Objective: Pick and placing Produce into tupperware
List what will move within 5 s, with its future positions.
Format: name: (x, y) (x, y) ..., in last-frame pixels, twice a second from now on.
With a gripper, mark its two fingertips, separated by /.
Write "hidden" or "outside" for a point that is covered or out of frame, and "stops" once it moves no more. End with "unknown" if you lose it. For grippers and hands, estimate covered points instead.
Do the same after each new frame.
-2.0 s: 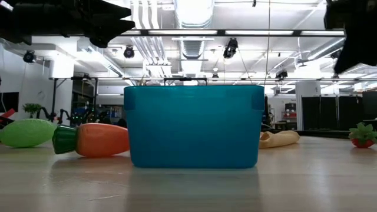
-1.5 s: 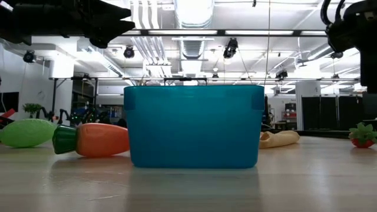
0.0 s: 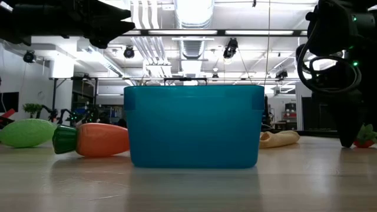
red toy strawberry with green leaves: (363, 136) (366, 136) (369, 137) (361, 131) (311, 97) (291, 68) (283, 23) hidden hidden (240, 25) (226, 54)
robot's right gripper: (346, 147)/(371, 143) (353, 148)/(369, 145) (358, 148)/(366, 145) (355, 147)/(362, 145) (302, 109)/(307, 111) (275, 60)/(280, 63) (274, 30)/(274, 36) outside outside (220, 8)/(215, 16) (193, 44)/(191, 49)

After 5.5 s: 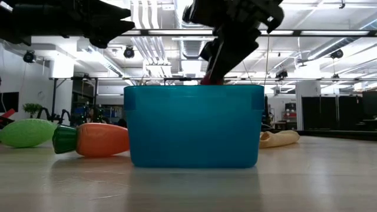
robot's right gripper: (211, 81)/(206, 85) (210, 107)/(205, 110) (216, 117)/(210, 118) (213, 115)/(207, 116) (169, 40)/(168, 45) (232, 30)/(230, 35) (269, 73)/(268, 77) (266, 89)/(266, 98) (248, 116)/(251, 117) (233, 135)/(238, 131) (232, 128)/(238, 126)

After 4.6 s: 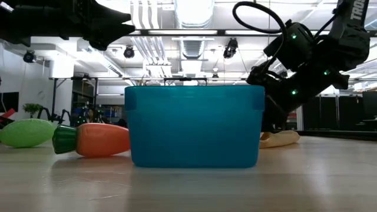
toy corn in green husk: hidden hidden hidden hidden hidden (232, 45) (226, 34) (197, 51) (176, 82) (168, 104) (169, 109)
robot's right gripper: (233, 136)/(238, 132) (233, 129)/(238, 127) (234, 129)/(237, 128) (229, 124)/(233, 124) (216, 76)/(218, 82) (225, 35)/(220, 47) (223, 38)/(217, 49) (181, 44)/(178, 54) (171, 81)/(169, 88) (160, 104)/(158, 108) (162, 101)/(160, 105)

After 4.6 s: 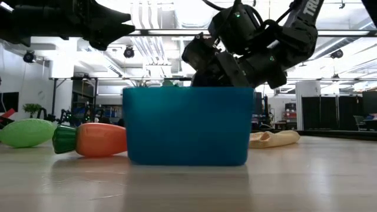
toy corn in green husk: (166, 108) (169, 109) (172, 109) (176, 110) hidden hidden hidden hidden hidden hidden hidden
robot's left gripper: (134, 29)/(131, 20) (134, 29)/(131, 20) (134, 29)/(131, 19) (134, 29)/(131, 20) (134, 29)/(131, 20) (134, 29)/(131, 20) (134, 29)/(131, 20) (134, 28)/(131, 19) (138, 18)/(135, 9) (162, 44)/(167, 39) (164, 59)/(178, 49)
robot's right gripper: (159, 113)/(157, 117) (162, 100)/(160, 104) (164, 110)/(163, 110) (164, 111)/(165, 110) (164, 89)/(164, 91) (209, 22)/(205, 29) (274, 34)/(265, 43) (285, 41)/(276, 52) (284, 37)/(275, 48) (283, 45)/(275, 53) (283, 45)/(277, 54)

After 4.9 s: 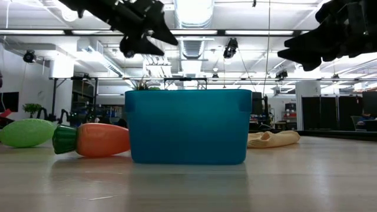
robot's left gripper: (163, 54)/(175, 45) (169, 78)/(187, 74) (161, 96)/(181, 95) (159, 113)/(180, 115) (160, 124)/(181, 126) (161, 125)/(183, 127) (163, 127)/(180, 128) (164, 136)/(176, 138) (170, 123)/(181, 123) (172, 120)/(183, 121) (178, 107)/(187, 107)

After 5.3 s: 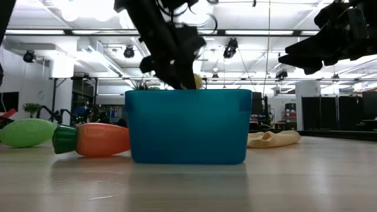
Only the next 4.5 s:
yellow toy lemon: (191, 83) (199, 65) (194, 65) (183, 80) (176, 97) (172, 98) (169, 98) (167, 99) hidden hidden
robot's left gripper: (183, 92)/(191, 91) (195, 75)/(200, 70) (189, 78)/(191, 68) (174, 95)/(175, 86) (167, 115)/(167, 108) (166, 115)/(165, 107) (166, 115)/(165, 106) (178, 106)/(176, 93) (201, 43)/(206, 36) (185, 17)/(190, 10)

